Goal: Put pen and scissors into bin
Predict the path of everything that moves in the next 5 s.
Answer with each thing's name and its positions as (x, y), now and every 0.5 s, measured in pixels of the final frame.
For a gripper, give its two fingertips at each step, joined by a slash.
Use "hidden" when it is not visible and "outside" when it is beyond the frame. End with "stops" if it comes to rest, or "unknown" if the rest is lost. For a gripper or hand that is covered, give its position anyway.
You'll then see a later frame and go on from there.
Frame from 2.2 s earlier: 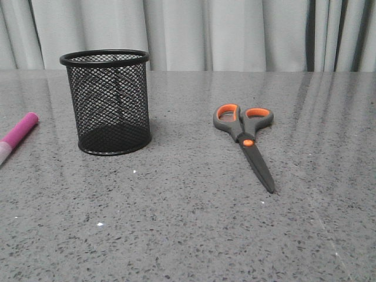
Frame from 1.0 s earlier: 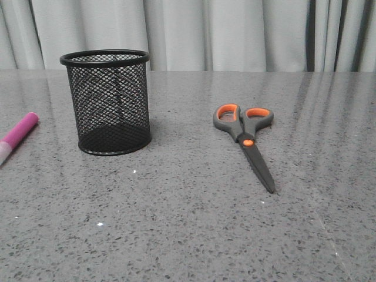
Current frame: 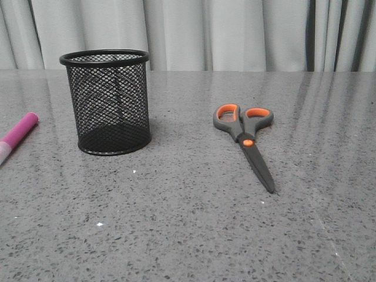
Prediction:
pink pen: (15, 137) (15, 137) (15, 137) (15, 137) (15, 137) (15, 137) (15, 137) (15, 137) (15, 137) (15, 137) (14, 114)
left gripper: outside outside outside outside outside outside outside (8, 96)/(0, 91) (28, 133)/(0, 128) (29, 138)/(1, 134) (17, 117)/(4, 112)

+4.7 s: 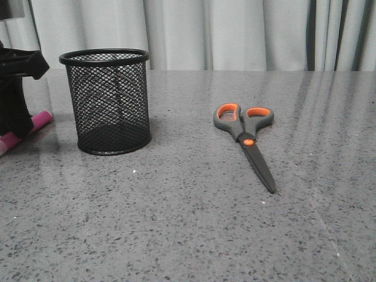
pink pen: (17, 135) (11, 100) hidden hidden (123, 48) (115, 66) (110, 88) stops
left gripper: (25, 136)/(10, 131) (12, 105)/(0, 100) outside outside (137, 39)/(133, 30) (131, 44)/(128, 35) outside outside outside outside outside

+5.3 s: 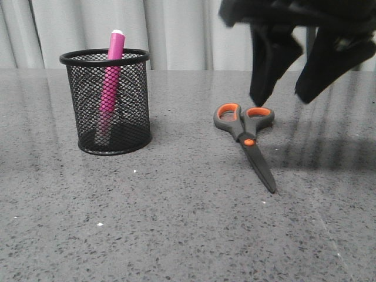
grey and orange scissors: (248, 137) (248, 137) (248, 137) (247, 134) (221, 53) (151, 0) (108, 6) (100, 19) (107, 40) (105, 57) (91, 63)
right gripper: (257, 105)/(304, 102) (231, 132)/(273, 129) (224, 139)/(260, 135) (231, 137)/(254, 133) outside outside outside (93, 10)/(106, 11) (99, 32)/(113, 33) (92, 30)/(124, 37) outside

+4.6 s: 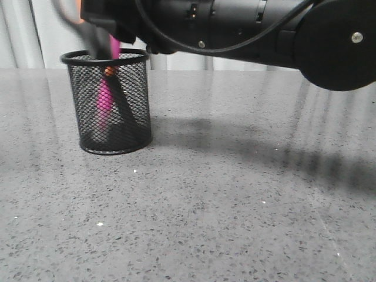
grey and orange scissors: (105, 61) (88, 64) stops

